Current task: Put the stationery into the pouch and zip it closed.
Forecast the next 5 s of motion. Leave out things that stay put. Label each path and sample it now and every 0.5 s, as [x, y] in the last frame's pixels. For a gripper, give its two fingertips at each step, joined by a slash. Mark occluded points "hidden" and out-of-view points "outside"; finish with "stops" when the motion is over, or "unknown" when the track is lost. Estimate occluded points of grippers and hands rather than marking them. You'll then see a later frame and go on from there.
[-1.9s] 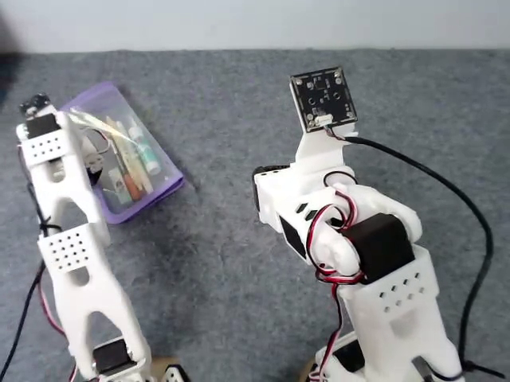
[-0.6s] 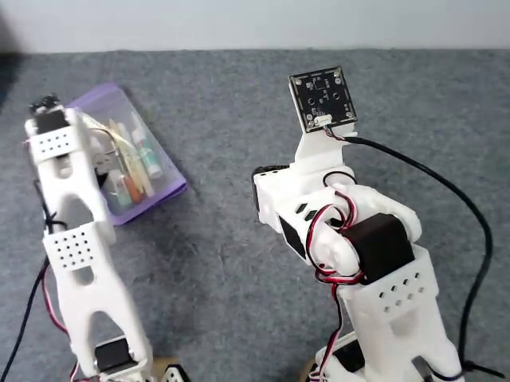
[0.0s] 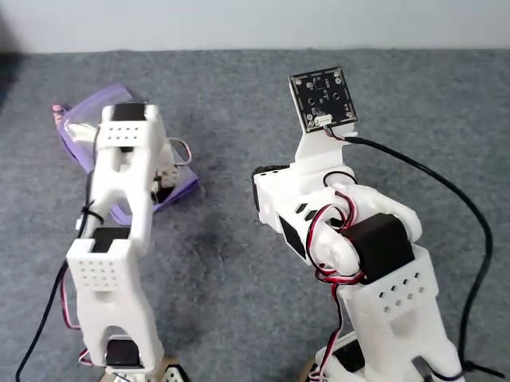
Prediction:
purple mesh zipper pouch: [125, 153] [125, 153] [127, 154] [177, 161] [180, 161] [181, 161] [182, 161] [224, 175] [246, 189] [261, 187] [276, 185]
green and white glue stick: hidden hidden [159, 154] [206, 155] hidden hidden [208, 154] [248, 158] [275, 166] [285, 164] [296, 163]
small eraser: hidden hidden [135, 189] [196, 195] [200, 191] [200, 191] [200, 191] [253, 195] [284, 201] [300, 199] [316, 197]
left gripper: [148, 185]/[156, 187] [125, 174]/[133, 176] [112, 170]/[120, 173] [170, 186]/[178, 189] [190, 183]/[197, 186] [167, 176]/[174, 179] [143, 169]/[151, 172] [206, 189]/[213, 193] [231, 187]/[238, 190] [228, 183]/[235, 186] [225, 178]/[232, 181]
right gripper: [255, 173]/[261, 168] [255, 173]/[261, 168] [255, 173]/[261, 168] [259, 170]/[265, 166] [291, 158]/[297, 154] [291, 158]/[297, 154] [291, 158]/[297, 154] [297, 156]/[304, 152] [305, 157]/[312, 153] [325, 172]/[331, 168] [345, 187]/[351, 183]

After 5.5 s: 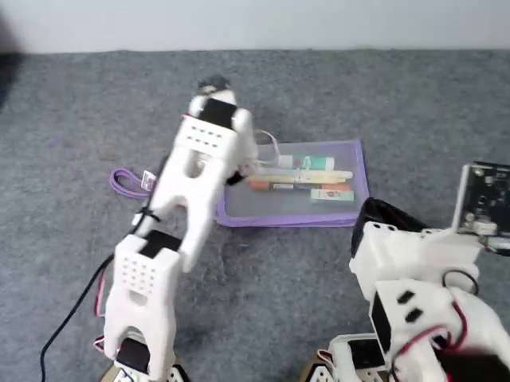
purple mesh zipper pouch: [291, 184] [291, 184] [291, 184] [292, 184] [291, 184] [287, 184] [273, 168] [245, 152] [229, 152] [229, 159] [225, 163]
small eraser: [332, 195] [332, 195] [332, 195] [332, 195] [332, 195] [329, 196] [313, 193] hidden hidden [223, 196] [218, 197]
left gripper: [222, 174]/[229, 177] [134, 193]/[142, 194] [63, 211]/[72, 211] [62, 223]/[70, 223] [62, 224]/[70, 224] [63, 224]/[71, 224] [53, 215]/[61, 215] [80, 189]/[89, 190] [125, 166]/[139, 167] [152, 166]/[181, 167] [148, 155]/[187, 152]
right gripper: [365, 202]/[371, 198] [275, 204]/[287, 194] [199, 206]/[215, 191] [179, 209]/[197, 190] [174, 206]/[189, 189] [174, 189]/[183, 179] [164, 137]/[172, 130] [152, 81]/[163, 73] [152, 65]/[166, 55] [158, 65]/[174, 54] [161, 64]/[177, 53]

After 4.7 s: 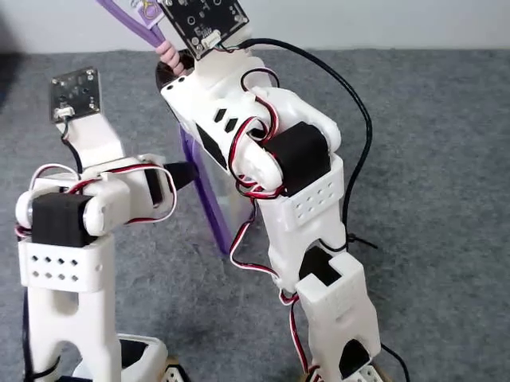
purple mesh zipper pouch: [229, 162] [222, 163] [219, 162] [219, 162] [217, 162] [211, 162] [207, 169] [244, 151] [247, 131] [252, 117] [236, 142]
green and white glue stick: hidden hidden hidden hidden hidden hidden hidden [234, 215] hidden hidden [251, 183]
small eraser: [223, 196] [216, 198] [214, 201] [214, 201] [218, 196] [229, 183] hidden [214, 187] hidden [229, 130] [219, 163]
left gripper: [163, 166]/[198, 167] [143, 150]/[183, 145] [148, 147]/[190, 142] [161, 144]/[204, 142] [169, 140]/[203, 140] [180, 137]/[191, 137] [172, 141]/[180, 141] [168, 160]/[181, 162] [167, 163]/[217, 165] [159, 163]/[216, 163] [138, 159]/[191, 151]
right gripper: [161, 64]/[177, 53] [161, 64]/[177, 53] [161, 64]/[177, 53] [161, 64]/[177, 53] [164, 63]/[181, 52] [173, 58]/[190, 49] [204, 27]/[220, 21] [237, 12]/[254, 7] [214, 6]/[232, 1] [204, 2]/[223, 0] [201, 10]/[220, 7]

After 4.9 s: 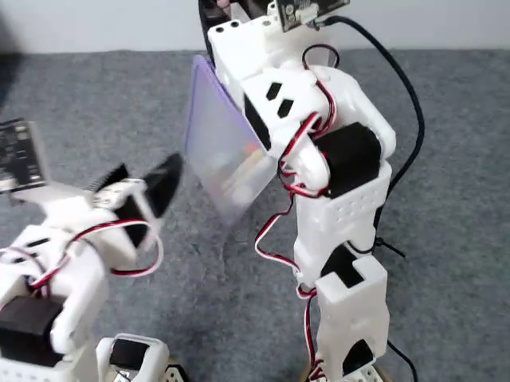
purple mesh zipper pouch: [242, 137] [209, 163] [213, 170] [217, 176] [221, 183] [213, 192] [204, 194] [206, 182] [208, 177] [210, 173] [214, 167]
left gripper: [124, 163]/[179, 153] [191, 142]/[239, 143] [173, 148]/[225, 153] [156, 154]/[210, 163] [138, 159]/[196, 174] [165, 140]/[213, 159] [181, 134]/[202, 143] [188, 133]/[202, 137] [187, 137]/[201, 140] [184, 144]/[198, 147] [184, 151]/[198, 153]
right gripper: [206, 2]/[226, 0] [181, 43]/[200, 33] [180, 55]/[199, 45] [179, 66]/[198, 57] [178, 78]/[197, 68] [176, 79]/[196, 68] [175, 79]/[195, 68] [203, 65]/[221, 58] [209, 48]/[226, 43] [210, 34]/[227, 30] [223, 24]/[239, 21]

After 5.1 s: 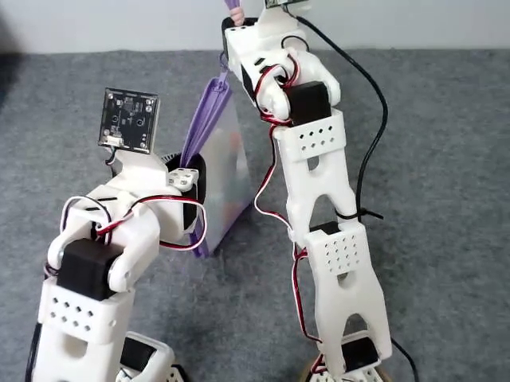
purple mesh zipper pouch: [215, 166] [223, 156] [270, 122] [282, 122] [254, 152] [242, 164] stops
left gripper: [184, 152]/[198, 154] [177, 142]/[218, 150] [133, 150]/[198, 156] [102, 183]/[168, 183] [93, 221]/[154, 218] [96, 240]/[119, 238] [115, 237]/[125, 237] [130, 240]/[141, 239] [139, 249]/[150, 249] [146, 257]/[156, 257] [145, 258]/[156, 257]
right gripper: [226, 22]/[241, 19] [255, 12]/[271, 10] [285, 9]/[303, 6] [280, 43]/[302, 37] [258, 98]/[286, 87] [265, 148]/[287, 138] [313, 196]/[325, 191] [333, 229]/[343, 226] [328, 256]/[337, 253] [324, 277]/[333, 274] [324, 278]/[333, 275]

